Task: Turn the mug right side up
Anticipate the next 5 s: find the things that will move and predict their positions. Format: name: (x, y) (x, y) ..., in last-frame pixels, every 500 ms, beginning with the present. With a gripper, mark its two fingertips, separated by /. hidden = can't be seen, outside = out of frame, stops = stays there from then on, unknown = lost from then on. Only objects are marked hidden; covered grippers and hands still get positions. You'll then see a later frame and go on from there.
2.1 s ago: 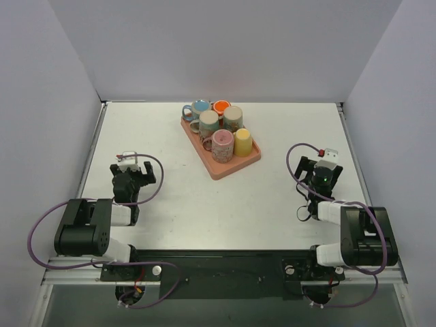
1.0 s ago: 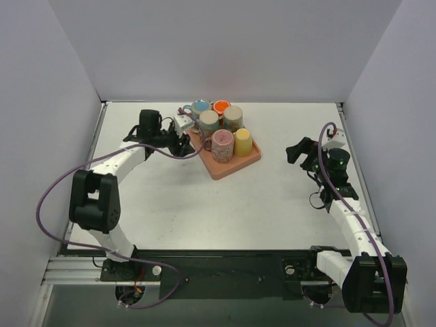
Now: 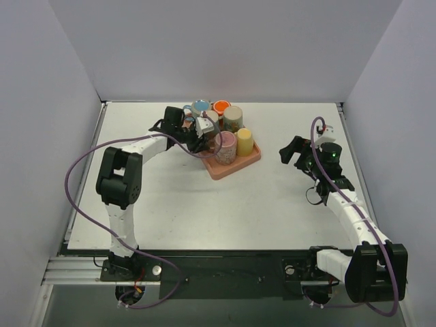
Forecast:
pink patterned mug: (224, 147) (228, 150) (224, 152) (219, 155) (220, 138) (219, 138) (224, 142) (247, 152) (282, 168) (294, 173) (294, 172)
robot's left gripper: (208, 141)/(210, 148) (210, 144)/(212, 152) (216, 138)/(217, 147) (214, 147)/(214, 147) (208, 137)/(208, 137) (210, 154)/(210, 154) (219, 159)/(219, 159) (225, 163)/(228, 161) (201, 138)/(212, 138) (178, 126)/(190, 129) (182, 122)/(190, 131)
robot's right gripper: (280, 151)/(302, 155) (282, 154)/(304, 158) (282, 157)/(304, 161) (282, 159)/(305, 163) (276, 154)/(301, 156) (233, 158)/(258, 143) (235, 147)/(257, 136) (245, 143)/(248, 142) (289, 169)/(292, 169) (307, 174)/(310, 175) (299, 169)/(313, 173)

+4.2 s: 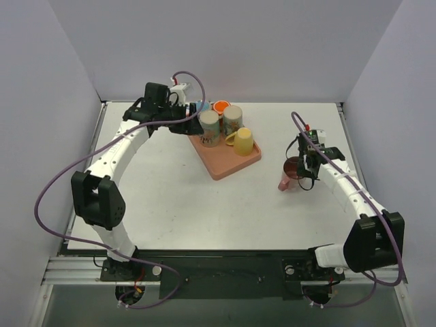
cream mug with coral pattern: (208, 127) (208, 127) (208, 127) (208, 127) (214, 133) (212, 135) (211, 137) (210, 139) (210, 141) (218, 140) (257, 129)
robot's left gripper: (192, 130)/(203, 132) (178, 128)/(189, 133) (184, 117)/(191, 126) (192, 121)/(195, 127) (195, 133)/(196, 139) (200, 130)/(202, 134) (200, 138)/(200, 138) (197, 147)/(197, 147) (202, 156)/(202, 156) (206, 153)/(206, 153) (181, 117)/(193, 120)
robot's right gripper: (303, 174)/(307, 175) (305, 173)/(309, 173) (298, 165)/(315, 170) (302, 162)/(320, 166) (302, 163)/(320, 167) (303, 164)/(321, 168) (300, 161)/(318, 164) (248, 161)/(266, 154) (221, 147)/(236, 138) (225, 137)/(228, 136) (261, 134)/(264, 134)

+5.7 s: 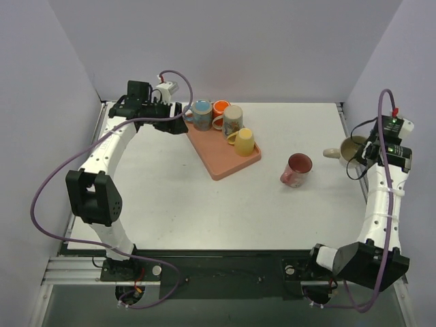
cream mug with coral pattern: (350, 151) (331, 179) (322, 179) stops
yellow mug: (243, 141) (243, 141) (243, 141) (243, 141) (243, 141) (243, 142) (242, 144) (242, 143) (240, 135) (239, 128) (239, 122)
robot's left gripper: (175, 126)/(187, 130) (177, 129)/(190, 134) (180, 130)/(192, 136) (206, 133)/(211, 144) (230, 133)/(232, 146) (233, 133)/(235, 146) (230, 145)/(231, 154) (231, 144)/(231, 145) (222, 133)/(224, 133) (228, 140)/(229, 139) (233, 136)/(233, 134)
robot's right gripper: (363, 159)/(366, 161) (344, 184)/(347, 185) (334, 180)/(337, 180) (335, 173)/(348, 173) (334, 164)/(358, 167) (322, 162)/(346, 161) (321, 163)/(345, 161) (320, 163)/(344, 161) (269, 160)/(289, 148) (244, 140)/(263, 128) (254, 132)/(271, 122)

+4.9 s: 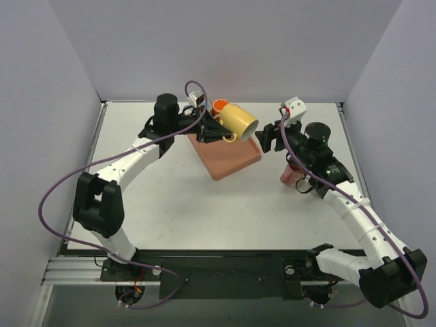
yellow mug: (238, 123) (240, 122) (245, 137) (251, 173) (259, 193) (266, 198) stops
robot's left gripper: (230, 135)/(231, 133) (237, 137)/(237, 135) (227, 145)/(230, 140) (204, 145)/(211, 143) (198, 135)/(206, 137) (204, 122)/(211, 129) (216, 109)/(221, 121) (219, 116)/(222, 128) (217, 119)/(220, 131) (217, 123)/(220, 131) (217, 131)/(219, 133)
robot's right gripper: (256, 132)/(274, 122) (251, 123)/(257, 120) (255, 135)/(257, 134) (261, 175)/(264, 175) (268, 196)/(271, 196) (274, 198)/(281, 198) (272, 188)/(283, 186) (276, 187)/(288, 184) (277, 187)/(288, 184) (277, 187)/(288, 184) (279, 184)/(290, 181)

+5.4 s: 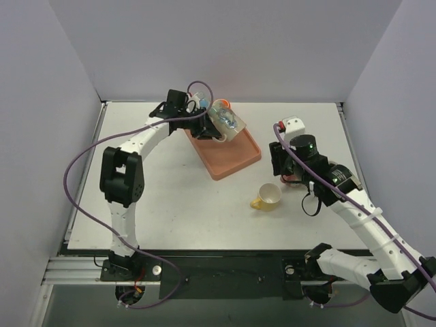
cream mug with blue pattern: (227, 122) (238, 120) (248, 119) (251, 117) (256, 117) (269, 138) (282, 159) (289, 172) (293, 184) (298, 197) (298, 198)
robot's left gripper: (219, 137)/(222, 135) (240, 137)/(240, 135) (243, 137)/(244, 134) (247, 136)/(247, 134) (250, 138)/(250, 135) (235, 140)/(237, 134) (221, 140)/(224, 136) (215, 141)/(219, 139) (210, 135)/(215, 135) (192, 114)/(200, 117) (170, 98)/(179, 105)
robot's right gripper: (273, 160)/(287, 156) (265, 129)/(279, 124) (270, 119)/(274, 117) (271, 115)/(283, 110) (269, 112)/(271, 110) (277, 137)/(280, 136) (295, 154)/(299, 154) (315, 186)/(319, 186) (311, 197)/(314, 197) (310, 188)/(321, 188) (300, 175)/(329, 174)

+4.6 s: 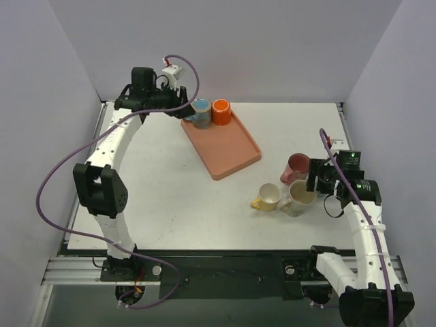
blue butterfly mug: (200, 114) (200, 114) (200, 114) (201, 115) (202, 117) (200, 119) (209, 120) (226, 121) (231, 119) (230, 130) (227, 171)
robot's left gripper: (186, 108)/(195, 112) (172, 100)/(181, 107) (180, 106)/(185, 113) (185, 123)/(188, 129) (189, 120)/(194, 127) (191, 121)/(193, 122) (195, 127)/(197, 126) (216, 128)/(217, 125) (222, 123)/(223, 120) (209, 133)/(211, 126) (178, 145)/(186, 140)
robot's right gripper: (307, 183)/(328, 184) (295, 177)/(323, 173) (287, 174)/(314, 168) (289, 175)/(316, 168) (289, 177)/(316, 170) (287, 177)/(314, 170) (249, 165)/(273, 151) (237, 137)/(261, 124) (240, 119)/(251, 116) (242, 129)/(245, 128) (231, 164)/(233, 163)

